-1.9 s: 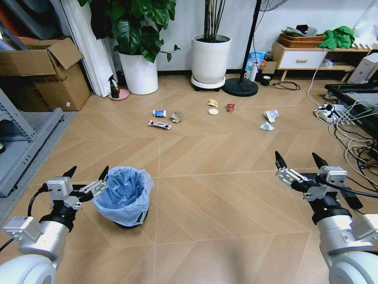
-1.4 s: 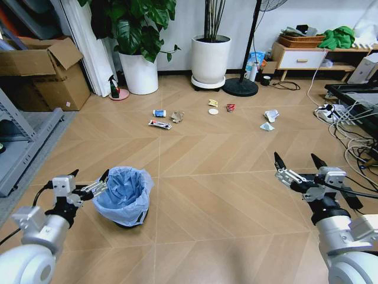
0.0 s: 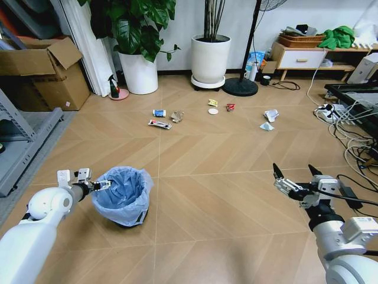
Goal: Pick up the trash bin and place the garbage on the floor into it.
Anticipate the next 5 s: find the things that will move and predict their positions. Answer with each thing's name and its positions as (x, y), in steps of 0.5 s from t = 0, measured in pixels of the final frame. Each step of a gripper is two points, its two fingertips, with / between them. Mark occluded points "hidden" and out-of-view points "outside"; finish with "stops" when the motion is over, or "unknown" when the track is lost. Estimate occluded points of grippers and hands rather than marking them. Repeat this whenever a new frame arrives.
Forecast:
trash bin with blue liner: (123, 196) (123, 196) (123, 196) (122, 196) (124, 194) (124, 180) (121, 168) (122, 171) (125, 173) (127, 174) (129, 175)
crumpled brown paper: (177, 117) (177, 117) (177, 117) (177, 117) (177, 117) (177, 117) (177, 117) (177, 117) (178, 119) (178, 123) (177, 128)
long black and white wrapper: (159, 124) (159, 124) (159, 124) (159, 124) (159, 124) (159, 124) (159, 124) (159, 125) (160, 127) (159, 131) (158, 137)
blue and white paper cup: (159, 113) (159, 113) (159, 113) (159, 113) (159, 113) (159, 113) (159, 113) (159, 113) (159, 115) (159, 119) (158, 124)
robot's left gripper: (92, 184)/(112, 182) (90, 185)/(110, 183) (93, 188)/(110, 186) (100, 188)/(105, 188) (104, 187)/(104, 187) (100, 174)/(100, 174) (90, 161)/(91, 161) (96, 170)/(96, 170) (97, 171)/(97, 171) (99, 171)/(99, 171) (101, 171)/(101, 171)

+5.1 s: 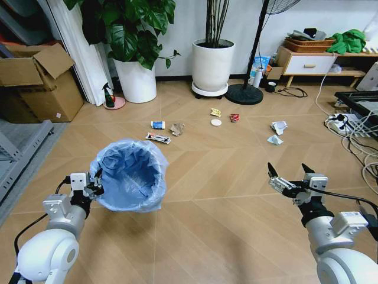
crumpled brown paper: (177, 129) (182, 135) (187, 142) (193, 149) (200, 158) (210, 170) (216, 183) (220, 197) (222, 203) stops
long black and white wrapper: (158, 138) (163, 144) (168, 151) (173, 161) (180, 171) (189, 183) (193, 199) (196, 216) (197, 222) stops
blue and white paper cup: (158, 125) (163, 130) (166, 136) (171, 144) (177, 152) (186, 162) (190, 174) (192, 188) (193, 192) stops
robot's right gripper: (301, 165)/(271, 164) (301, 164)/(271, 164) (300, 164)/(271, 165) (299, 165)/(269, 165) (298, 165)/(269, 165) (299, 165)/(269, 166) (299, 166)/(270, 166) (299, 167)/(270, 167) (288, 177)/(263, 177) (273, 186)/(253, 189) (251, 188)/(235, 194)

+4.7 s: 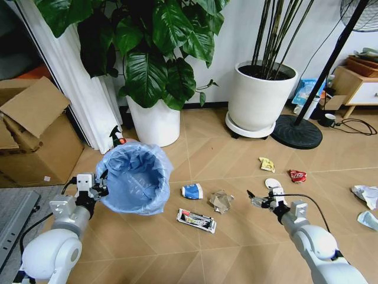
trash bin with blue liner: (135, 178) (131, 180) (128, 183) (128, 182) (129, 183) (131, 184) (133, 186) (135, 189) (135, 188) stops
crumpled brown paper: (221, 202) (221, 202) (221, 202) (219, 202) (219, 204) (222, 180) (202, 157) (156, 145) (138, 173) (139, 199) (138, 198)
robot's left gripper: (107, 172)/(107, 172) (101, 175)/(101, 175) (100, 178)/(100, 178) (100, 178)/(100, 178) (102, 178)/(102, 178) (102, 178)/(102, 178) (105, 180)/(106, 180) (110, 183)/(110, 183) (110, 182)/(111, 182) (111, 181)/(111, 181) (108, 180)/(108, 180)
robot's right gripper: (266, 187)/(248, 191) (239, 189)/(224, 195) (225, 194)/(211, 200) (223, 196)/(216, 198) (221, 199)/(221, 200) (225, 188)/(224, 188) (222, 147)/(222, 147) (154, 138)/(154, 138) (142, 161)/(140, 163) (146, 153)/(133, 162) (189, 143)/(173, 154)

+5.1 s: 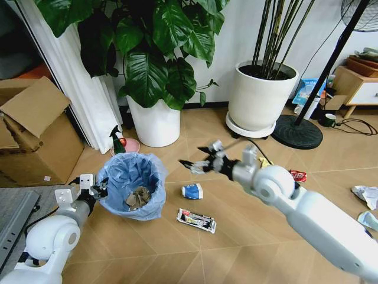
long black and white wrapper: (197, 221) (197, 221) (197, 221) (196, 222) (198, 221) (201, 220) (204, 194) (197, 141) (145, 136) (133, 168) (140, 191)
robot's right gripper: (199, 151)/(184, 163) (220, 190)/(207, 202) (216, 209)/(205, 223) (207, 214)/(196, 227) (205, 218)/(199, 224) (202, 220)/(202, 220) (211, 194)/(211, 194) (195, 139)/(194, 140) (138, 140)/(138, 140) (137, 161)/(133, 165) (144, 147)/(131, 158)

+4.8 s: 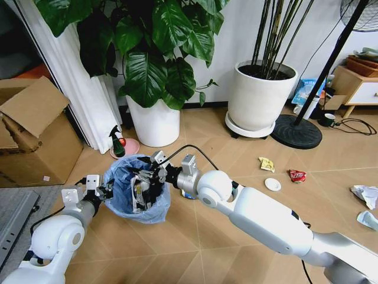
blue and white paper cup: (193, 191) (193, 191) (193, 191) (193, 191) (193, 191) (192, 191) (190, 189) (191, 186) (196, 182) (200, 168) (189, 140)
robot's right gripper: (138, 159)/(129, 168) (178, 126)/(160, 137) (218, 148)/(203, 155) (205, 171)/(191, 177) (205, 181)/(191, 186) (202, 188)/(189, 193) (198, 191)/(189, 194) (195, 192)/(193, 193) (194, 192)/(194, 192) (198, 180)/(198, 180) (189, 143)/(189, 143)

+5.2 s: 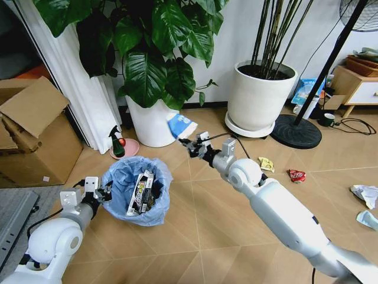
blue and white paper cup: (181, 127) (141, 148) (131, 171) (134, 199) (134, 200) (135, 201) (136, 201) (138, 200) (139, 202) stops
robot's right gripper: (180, 139)/(180, 139) (150, 159)/(150, 159) (136, 184)/(134, 185) (150, 164)/(138, 174) (201, 140)/(183, 148) (241, 158)/(220, 163) (251, 168)/(230, 172) (250, 168)/(229, 172) (250, 170)/(229, 174) (250, 172)/(229, 175) (255, 172)/(234, 175)

